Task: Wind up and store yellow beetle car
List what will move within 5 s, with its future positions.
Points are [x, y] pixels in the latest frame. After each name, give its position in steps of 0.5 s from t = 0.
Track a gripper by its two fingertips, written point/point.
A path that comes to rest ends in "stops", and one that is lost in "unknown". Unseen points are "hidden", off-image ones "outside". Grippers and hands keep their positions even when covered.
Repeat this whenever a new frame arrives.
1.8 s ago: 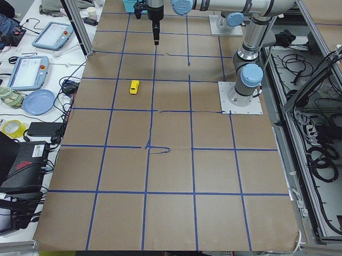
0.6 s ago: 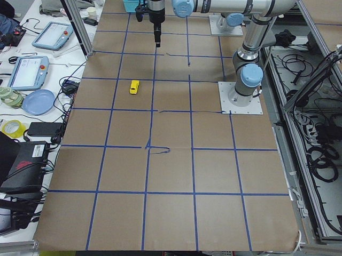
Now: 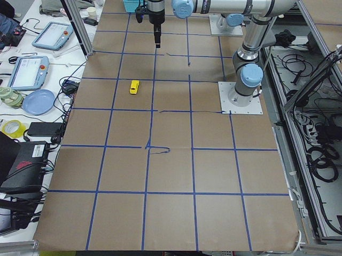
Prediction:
yellow beetle toy car: [134, 87] [134, 87] [134, 87] [134, 87] [134, 87] [134, 87] [134, 87] [134, 87] [134, 87] [134, 85] [134, 79]
robot's left gripper: [159, 48]/[158, 38] [159, 48]/[158, 37] [159, 47]/[158, 37] [158, 48]/[158, 37] [154, 53]/[153, 42] [148, 66]/[142, 55] [146, 75]/[134, 69] [141, 83]/[128, 78] [141, 87]/[128, 83] [141, 89]/[128, 86] [136, 87]/[130, 86]

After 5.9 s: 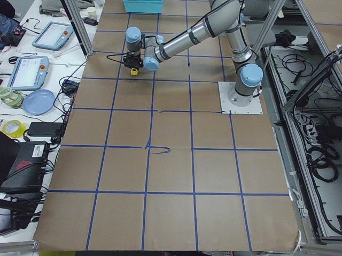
yellow beetle toy car: [135, 68] [135, 71] [134, 74] [133, 80] [131, 87] [130, 95] [131, 98] [133, 97] [135, 96] [141, 72] [148, 45]
robot's left gripper: [138, 69]/[132, 68] [139, 71]/[133, 70] [137, 75]/[132, 75] [136, 80]/[130, 79] [134, 89]/[128, 88] [133, 96]/[127, 96] [133, 105]/[126, 104] [133, 111]/[126, 110] [135, 109]/[121, 106] [131, 100]/[118, 93] [133, 82]/[122, 72]

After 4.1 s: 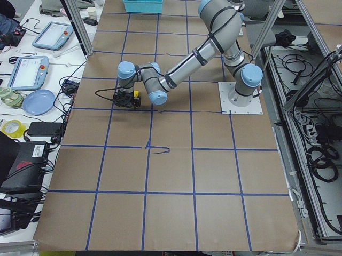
yellow beetle toy car: [135, 96] [142, 68] [148, 42] [153, 26] hidden hidden hidden hidden hidden hidden hidden
robot's left gripper: [134, 108]/[120, 105] [131, 97]/[118, 90] [134, 80]/[124, 70] [143, 65]/[136, 54] [150, 54]/[144, 43] [155, 51]/[153, 40] [158, 49]/[158, 38] [161, 50]/[161, 39] stops
robot's right gripper: outside outside outside outside outside outside outside outside outside [148, 1]/outside [151, 8]/[140, 6]

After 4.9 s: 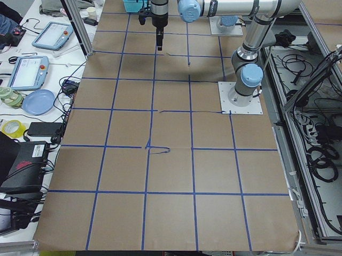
robot's right gripper: [150, 6]/[140, 4] [156, 13]/[146, 12] [161, 16]/[151, 15] [162, 17]/[152, 16] [160, 18]/[154, 18] [158, 17]/[154, 17] [152, 5]/[147, 5] outside outside [146, 2]/[141, 2] [147, 6]/[143, 6]

